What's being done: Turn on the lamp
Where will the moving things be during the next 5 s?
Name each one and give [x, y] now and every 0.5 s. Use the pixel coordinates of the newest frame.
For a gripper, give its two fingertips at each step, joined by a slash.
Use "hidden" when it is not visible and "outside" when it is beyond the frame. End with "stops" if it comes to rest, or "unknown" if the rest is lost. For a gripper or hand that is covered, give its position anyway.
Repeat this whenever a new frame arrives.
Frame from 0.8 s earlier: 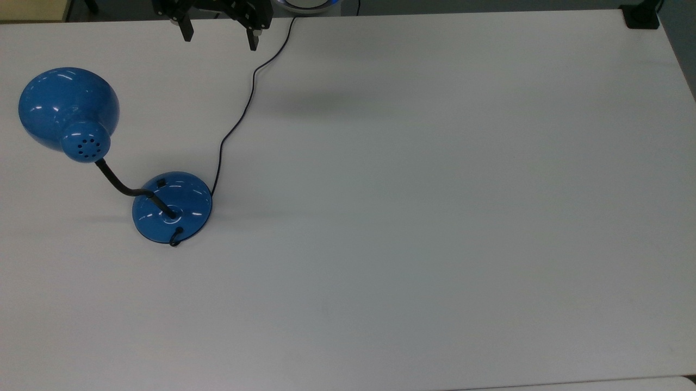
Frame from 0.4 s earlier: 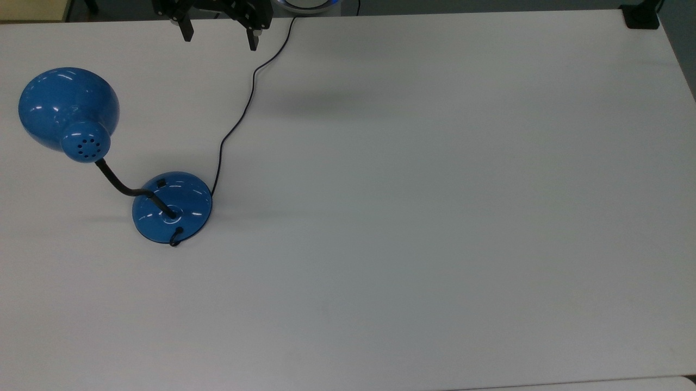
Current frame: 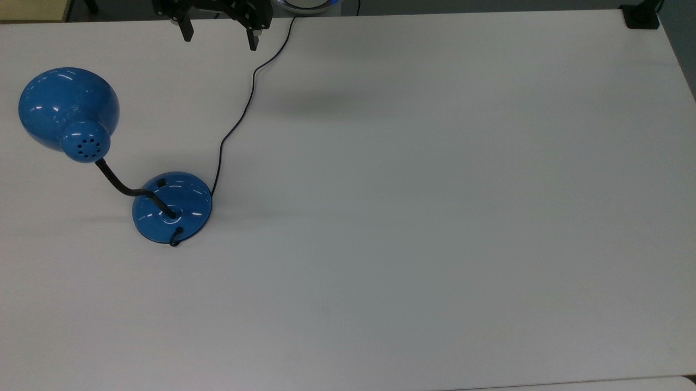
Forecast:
gripper: [191, 37]/[249, 44] [173, 36]/[233, 34] [129, 52]/[185, 40] [148, 100]/[155, 99] [151, 149]/[151, 149] [157, 175]/[158, 175] [163, 186]/[163, 186] [163, 187]/[163, 187] [163, 187]/[163, 187] [162, 188]/[163, 188] [189, 155]/[189, 155]

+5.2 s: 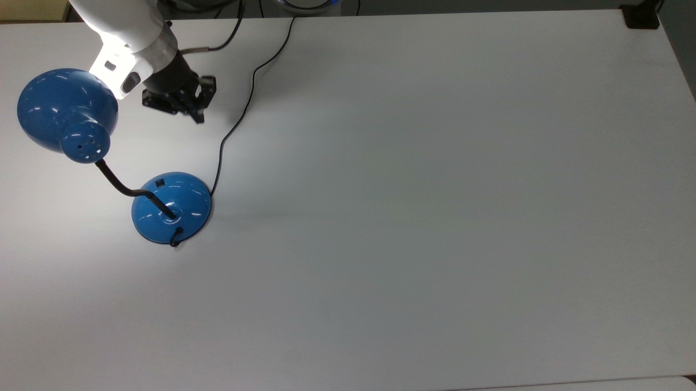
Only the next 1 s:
gripper: [200, 121]/[201, 121] [169, 55]/[201, 51] [172, 17]/[232, 16]

